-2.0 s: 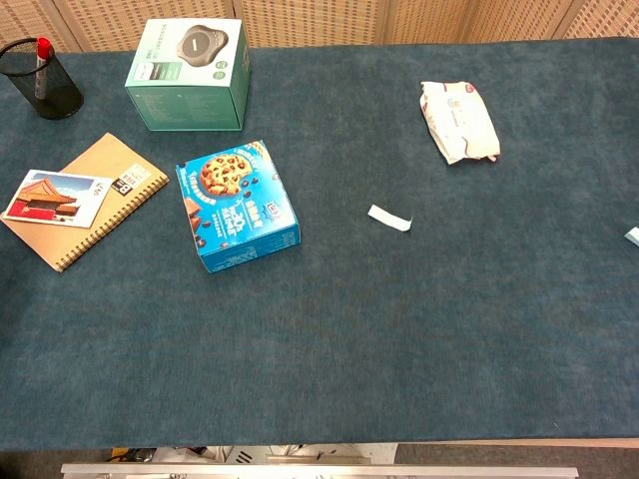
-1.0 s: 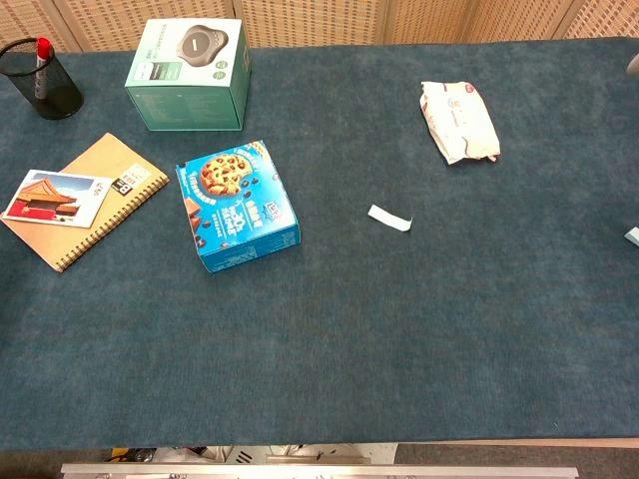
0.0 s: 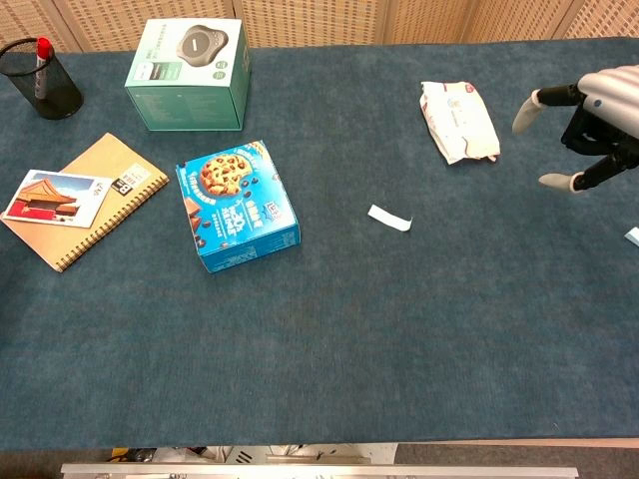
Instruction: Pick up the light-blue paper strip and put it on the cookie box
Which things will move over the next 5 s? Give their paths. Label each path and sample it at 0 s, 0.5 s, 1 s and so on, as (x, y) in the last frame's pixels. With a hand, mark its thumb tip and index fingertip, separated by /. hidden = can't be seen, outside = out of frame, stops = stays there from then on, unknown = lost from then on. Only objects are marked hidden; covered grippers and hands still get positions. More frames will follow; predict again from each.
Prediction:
light-blue paper strip: (390, 219) (390, 219) (391, 218) (393, 217) (402, 219) (408, 221) (404, 221) stops
right robot hand: (540, 180)/(515, 131) (486, 165)/(457, 167) (441, 187)/(417, 191) (434, 213)/(412, 215) (437, 227)/(416, 228) (442, 229)/(420, 222) (440, 227)/(418, 198) (426, 221)/(405, 184) (406, 218)/(391, 196) (402, 220)/(390, 205) (401, 219)/(392, 206)

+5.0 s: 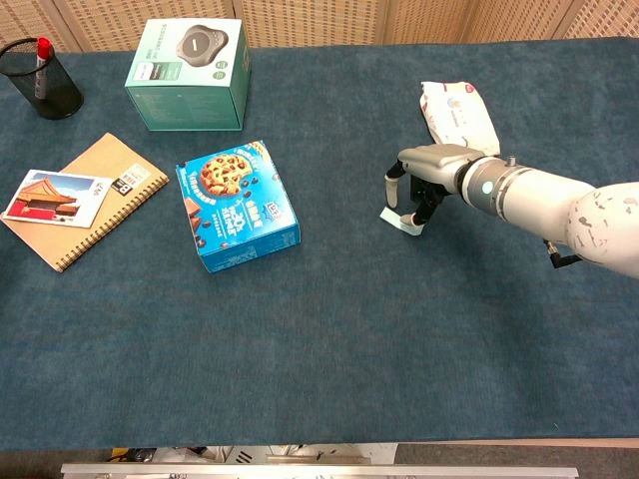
light-blue paper strip: (401, 222) (401, 224) (400, 227) (401, 227) (385, 217) (324, 197) (278, 191) (254, 188) (240, 181) (233, 176) (233, 176)
right robot hand: (401, 219)/(392, 206) (393, 223)/(386, 210) (392, 227)/(388, 217) (393, 225)/(391, 219) (378, 212)/(378, 208) (319, 188)/(318, 183) (273, 182)/(274, 176) (249, 178)/(251, 172) (239, 171)/(236, 163) (243, 160)/(231, 139) (275, 140)/(257, 100)

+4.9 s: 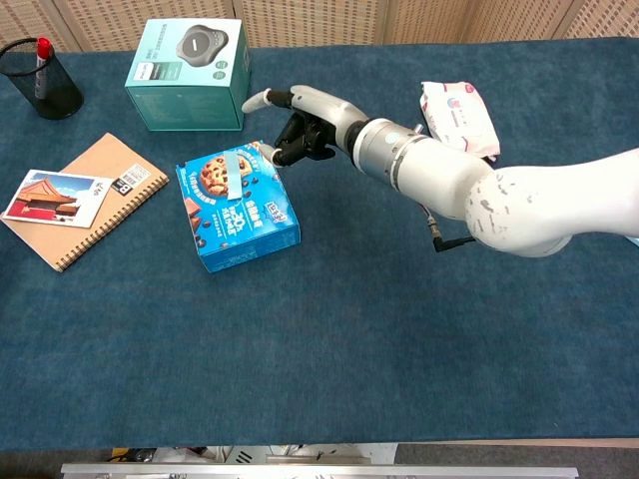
right robot hand: (261, 148)/(244, 111) (333, 109)/(313, 58) (428, 84)/(408, 28) (473, 83)/(453, 26) (485, 92)/(465, 36) (499, 98)/(480, 42) (504, 98)/(486, 43) (508, 97)/(489, 42) (510, 95)/(491, 38) (514, 91)/(497, 35) (520, 87)/(503, 32)
left robot hand: outside outside (66, 188)/(117, 150) (105, 185)/(157, 157) (166, 181)/(215, 161) (198, 193)/(241, 178) (197, 202)/(240, 187) (196, 208)/(239, 195) (193, 211)/(236, 199) (191, 215)/(234, 203) (191, 218)/(233, 206)

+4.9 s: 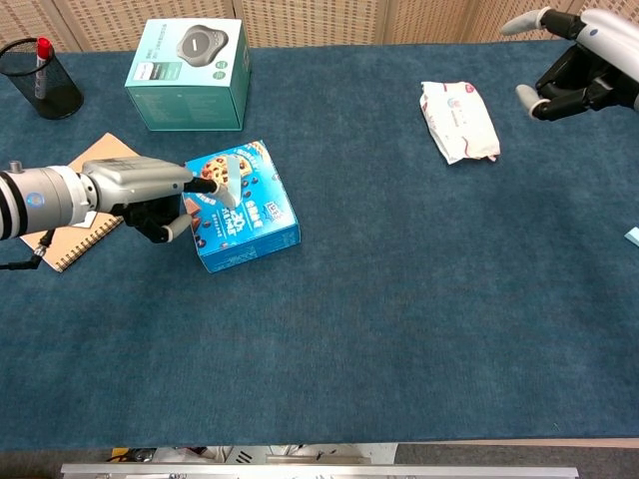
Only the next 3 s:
right robot hand: (519, 88)/(502, 32) (525, 86)/(508, 30) (524, 87)/(507, 31) (527, 84)/(510, 28) (574, 72)/(562, 12) outside outside
left robot hand: (190, 219)/(233, 207) (194, 216)/(236, 204) (188, 215)/(231, 204) (183, 215)/(226, 202) (149, 185)/(196, 161) outside outside

